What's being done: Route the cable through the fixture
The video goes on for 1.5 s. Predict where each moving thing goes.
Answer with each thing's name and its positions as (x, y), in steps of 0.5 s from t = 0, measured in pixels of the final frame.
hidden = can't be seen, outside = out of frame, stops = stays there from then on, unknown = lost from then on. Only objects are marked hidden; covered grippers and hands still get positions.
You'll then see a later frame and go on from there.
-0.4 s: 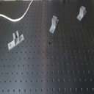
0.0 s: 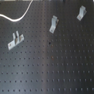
white cable: (19, 19) (26, 11) (29, 6) (29, 6)

